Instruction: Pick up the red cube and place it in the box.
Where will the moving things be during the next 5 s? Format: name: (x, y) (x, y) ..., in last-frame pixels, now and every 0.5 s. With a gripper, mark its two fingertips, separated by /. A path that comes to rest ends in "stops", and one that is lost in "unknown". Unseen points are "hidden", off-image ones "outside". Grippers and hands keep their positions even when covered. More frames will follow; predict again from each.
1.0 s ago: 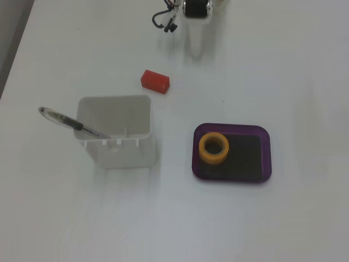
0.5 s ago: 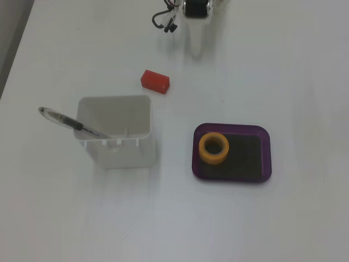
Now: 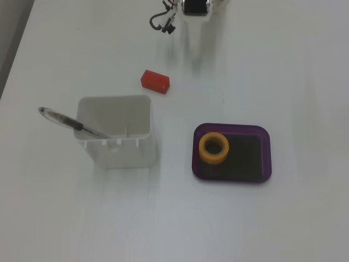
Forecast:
red cube: (155, 82) (155, 82) (155, 82) (155, 82) (159, 75) (173, 58) (227, 58) (249, 104) (259, 139) (258, 148) (254, 143)
gripper: (191, 51)/(191, 51) (189, 48)/(189, 48) (171, 66)/(160, 81) (163, 66)/(150, 82) (163, 70)/(156, 80) (173, 57)/(172, 60) (239, 46)/(241, 48) (255, 101)/(257, 103) (264, 137)/(266, 140) (253, 145)/(255, 149) (254, 121)/(261, 137)

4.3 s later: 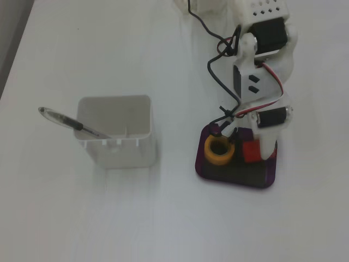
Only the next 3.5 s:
red cube: (260, 151) (256, 145) (252, 140) (248, 134) stops
purple tray: (237, 156) (237, 152) (238, 149) (239, 145) stops
yellow tape roll: (219, 150) (219, 147) (220, 145) stops
gripper: (262, 146)/(264, 150) (249, 133)/(254, 148) (272, 74)/(282, 84) (205, 47)/(204, 57) (201, 53)/(199, 59) (200, 56)/(200, 60) (200, 55)/(200, 56) (200, 55)/(200, 56)

